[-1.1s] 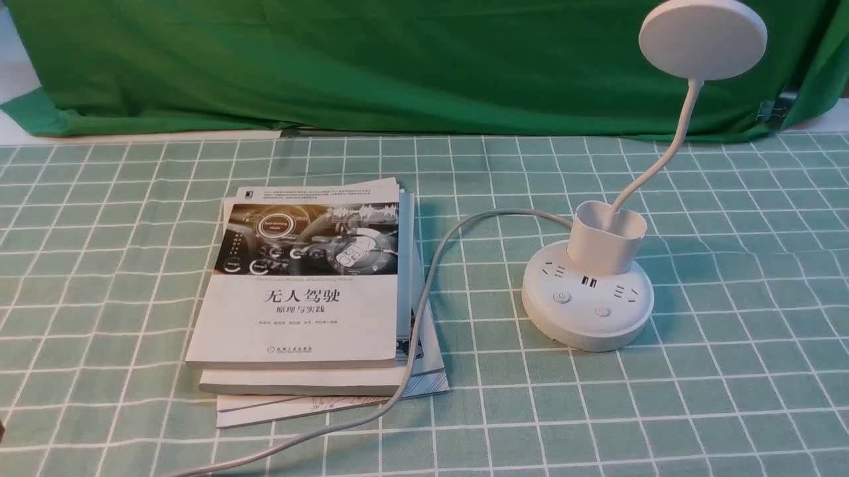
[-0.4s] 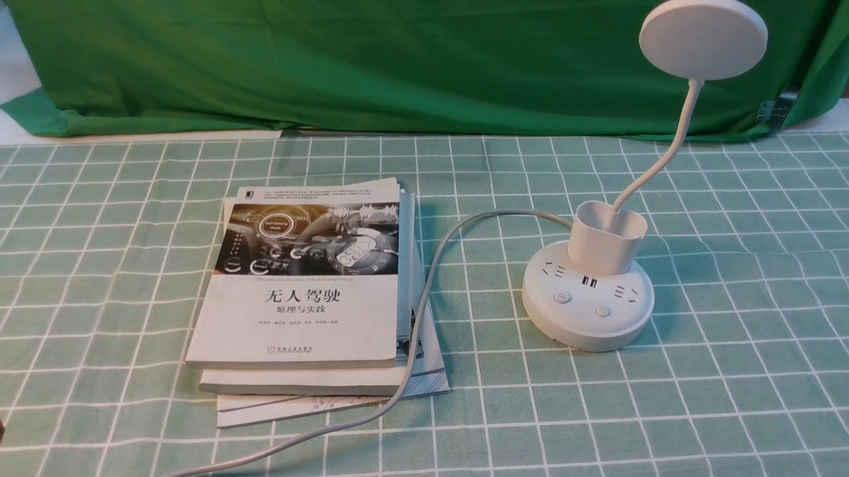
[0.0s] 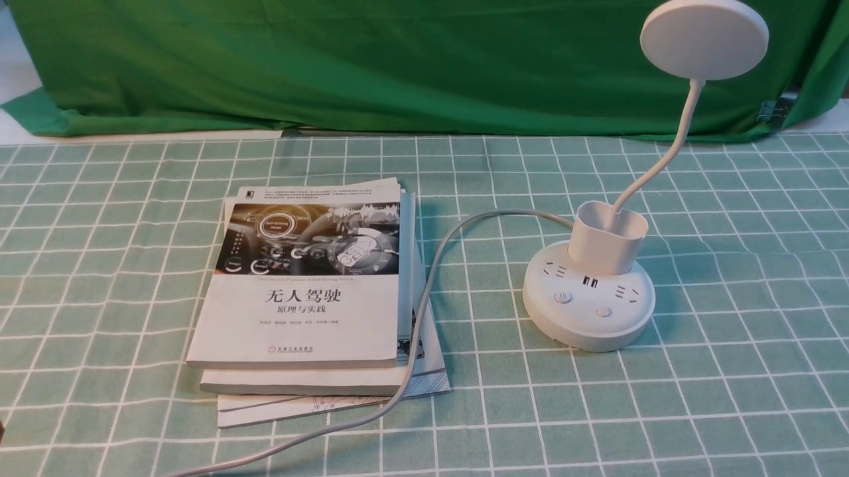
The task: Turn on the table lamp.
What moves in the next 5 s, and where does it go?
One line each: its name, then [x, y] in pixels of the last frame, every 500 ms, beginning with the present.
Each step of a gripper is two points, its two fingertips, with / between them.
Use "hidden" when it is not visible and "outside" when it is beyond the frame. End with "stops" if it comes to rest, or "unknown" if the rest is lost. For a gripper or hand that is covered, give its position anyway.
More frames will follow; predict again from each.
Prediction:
robot's right gripper: outside outside outside outside [800, 252]/[803, 250] [642, 301]/[645, 300] [608, 299]/[610, 297] [612, 303]/[615, 302] [613, 295]/[615, 294] [616, 296]/[618, 295] [620, 300]/[622, 298]

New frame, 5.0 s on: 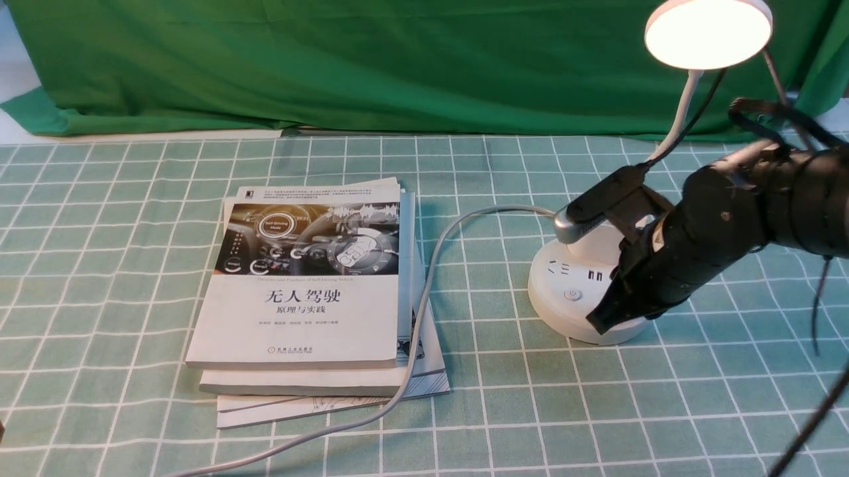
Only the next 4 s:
robot's right gripper: [623, 300]/[625, 298] [753, 233]/[760, 231] outside outside outside outside stops

